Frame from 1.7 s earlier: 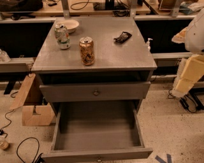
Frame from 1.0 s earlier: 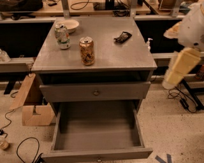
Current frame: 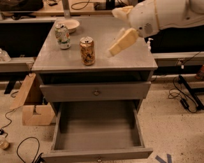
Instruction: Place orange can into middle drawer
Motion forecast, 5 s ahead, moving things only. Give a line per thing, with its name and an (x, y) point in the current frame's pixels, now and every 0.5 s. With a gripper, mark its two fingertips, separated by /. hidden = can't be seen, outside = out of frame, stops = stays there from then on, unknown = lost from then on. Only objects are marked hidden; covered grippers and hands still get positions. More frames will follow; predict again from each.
orange can: (87, 51) (87, 51) (87, 51) (87, 51) (87, 51) (85, 52) (81, 53) (79, 54) (82, 54) (88, 60) (96, 75)
robot gripper: (107, 54)/(113, 12) (104, 53)/(110, 10) (96, 53)/(102, 13) (88, 55)/(95, 21) (85, 60)/(93, 29) (81, 61)/(88, 35) (73, 57)/(77, 41) (70, 56)/(75, 42) (72, 57)/(78, 42) (76, 62)/(83, 46) (84, 77)/(92, 61)

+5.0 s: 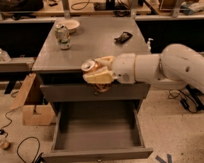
orange can: (96, 75) (96, 82) (96, 90) (95, 100) (92, 113) (91, 119) (90, 118) (81, 116) (78, 119) (76, 121) (76, 121)
robot gripper: (84, 77)/(92, 61) (85, 84)/(93, 69) (86, 91)/(94, 76) (85, 101)/(94, 88) (84, 115)/(92, 102) (84, 121)/(91, 109) (82, 120)/(89, 108) (75, 117)/(82, 107) (72, 121)/(79, 111) (70, 124)/(76, 113) (70, 123)/(76, 113)

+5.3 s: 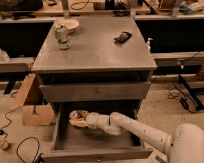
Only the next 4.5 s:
orange can: (76, 120) (76, 119) (74, 116) stops
robot gripper: (70, 122)/(77, 111) (70, 124)/(78, 109) (70, 131)/(82, 106) (74, 132)/(85, 106) (81, 139)/(92, 110) (87, 140)/(98, 110) (89, 136)/(101, 106) (97, 131)/(110, 99) (115, 120)/(128, 86) (127, 112)/(141, 78)

